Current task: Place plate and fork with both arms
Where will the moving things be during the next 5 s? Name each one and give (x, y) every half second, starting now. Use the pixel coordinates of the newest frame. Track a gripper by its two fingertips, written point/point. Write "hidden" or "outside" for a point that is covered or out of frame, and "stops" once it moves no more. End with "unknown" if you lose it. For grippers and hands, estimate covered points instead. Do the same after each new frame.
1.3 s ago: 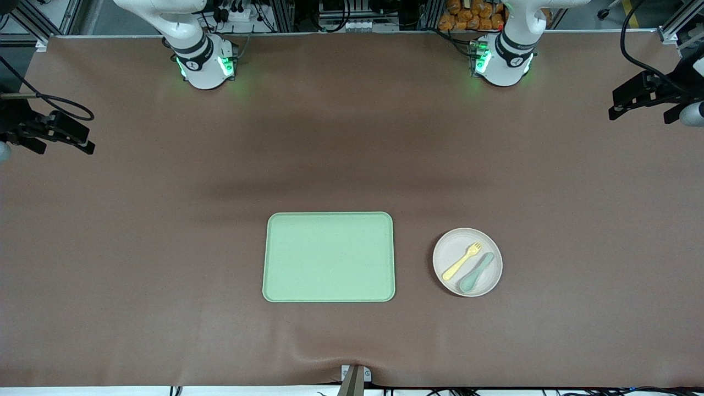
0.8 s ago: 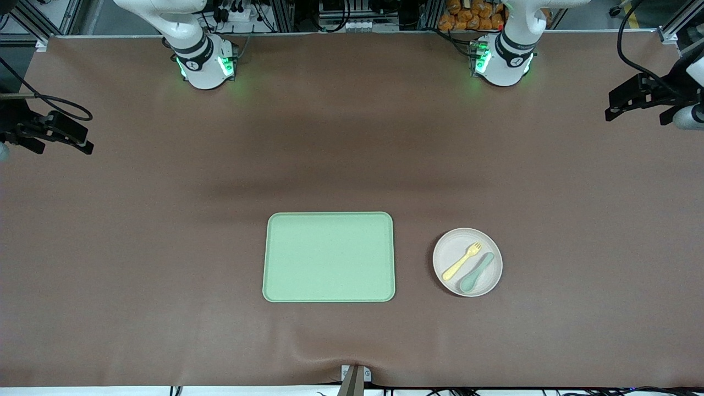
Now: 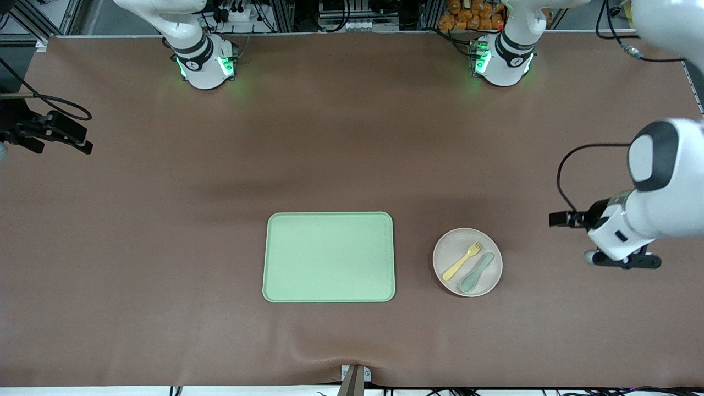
round beige plate: (468, 262) (468, 262) (468, 262) (468, 262) (468, 267) (469, 272) (476, 269) (467, 264) (413, 260) (355, 256) (340, 255)
yellow fork: (462, 261) (462, 261) (462, 261) (462, 261) (463, 266) (464, 271) (471, 266) (460, 262) (407, 259) (351, 255) (335, 254)
pale green spoon: (476, 273) (476, 273) (476, 273) (476, 273) (478, 276) (482, 279) (490, 274) (482, 269) (428, 263) (371, 257) (355, 255)
robot's left gripper: (552, 224)/(589, 225) (512, 264)/(544, 268) (495, 277)/(526, 283) (485, 277)/(513, 284) (486, 279)/(506, 284) (497, 282)/(500, 283) (511, 274)/(512, 275) (504, 267)/(505, 267) (435, 247)/(437, 247) (377, 244)/(379, 244) (371, 248)/(372, 247)

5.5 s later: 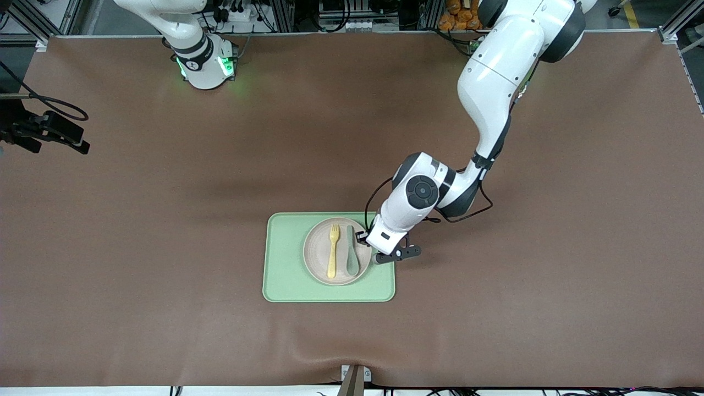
robot's left gripper: (367, 243)/(368, 243) (358, 248)/(378, 244) (420, 247)/(452, 239) (532, 237)/(561, 227) (575, 218)/(611, 208) (623, 177)/(670, 166) (615, 125)/(668, 123) (606, 125)/(656, 126) stops
robot's right gripper: (41, 149)/(86, 150) (42, 149)/(87, 150) (87, 156)/(128, 151) (171, 178)/(211, 173) (249, 203)/(286, 203) (291, 226)/(326, 228) (309, 233)/(335, 234) (323, 235)/(344, 237) stops

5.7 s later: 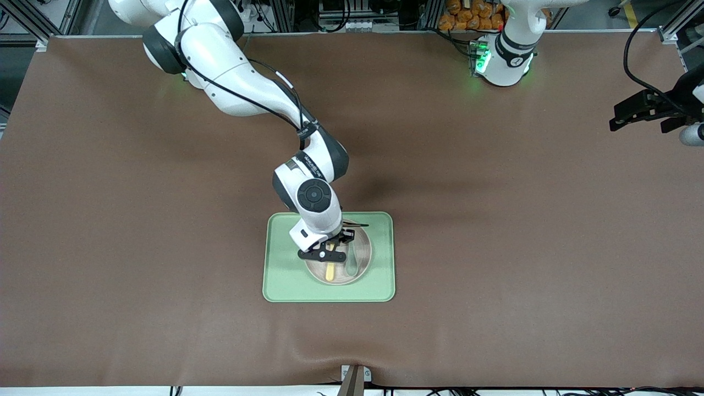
yellow fork: (332, 254) (317, 260) (301, 265) (292, 267) stops
robot's right gripper: (329, 242)/(338, 243) (315, 253)/(324, 254) (290, 258)/(299, 259) (288, 255)/(297, 256) (284, 251)/(300, 252) (274, 254)/(305, 255) (243, 263)/(275, 265) (200, 261)/(234, 264) (153, 245)/(190, 247) (117, 214)/(157, 215) (82, 167)/(126, 168)

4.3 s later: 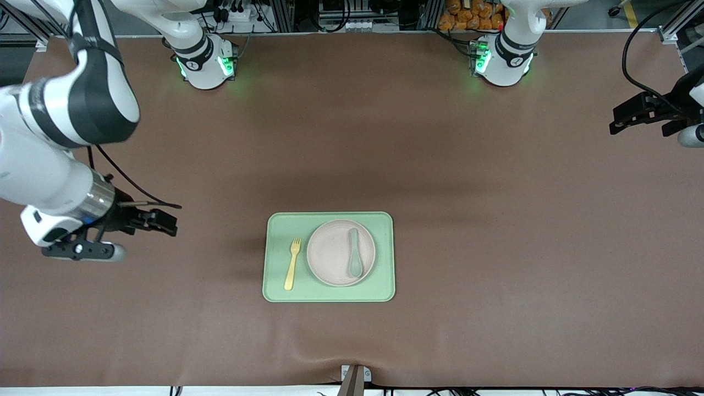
robot's right gripper: (135, 231)/(174, 233) (98, 185)/(140, 186) (59, 162)/(106, 162) (43, 146)/(92, 145) stops

